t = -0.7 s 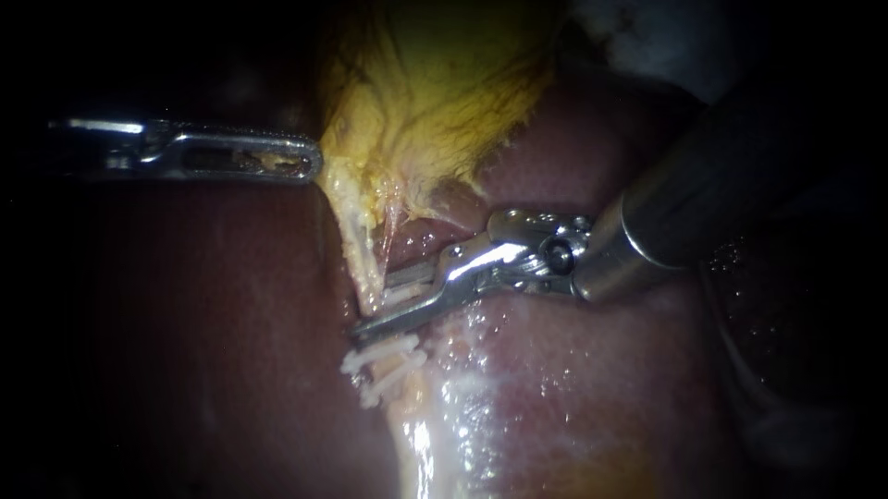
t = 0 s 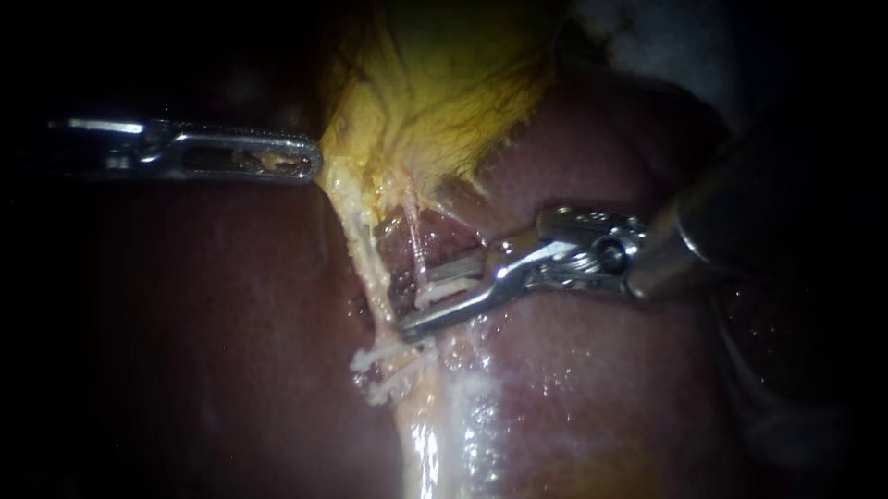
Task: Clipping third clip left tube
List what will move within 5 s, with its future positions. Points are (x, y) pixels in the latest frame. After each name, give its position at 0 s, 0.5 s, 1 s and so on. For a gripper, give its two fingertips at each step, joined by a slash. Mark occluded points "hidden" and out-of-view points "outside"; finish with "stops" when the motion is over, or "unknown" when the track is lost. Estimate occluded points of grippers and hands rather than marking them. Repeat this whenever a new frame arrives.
white surgical clip: (444, 291) (462, 283) (479, 275) (460, 288) (439, 296) (424, 292) (400, 301) (380, 319) (380, 332) (373, 340) (365, 340)
right gripper: (401, 281)/(401, 333) (414, 273)/(417, 326) (428, 264)/(434, 319) (409, 279)/(419, 332) (392, 289)/(403, 338) (380, 283)/(388, 328) (355, 291)/(361, 334) (333, 312)/(341, 357) (327, 325)/(344, 370) (319, 337)/(336, 374) (314, 342)/(325, 367)

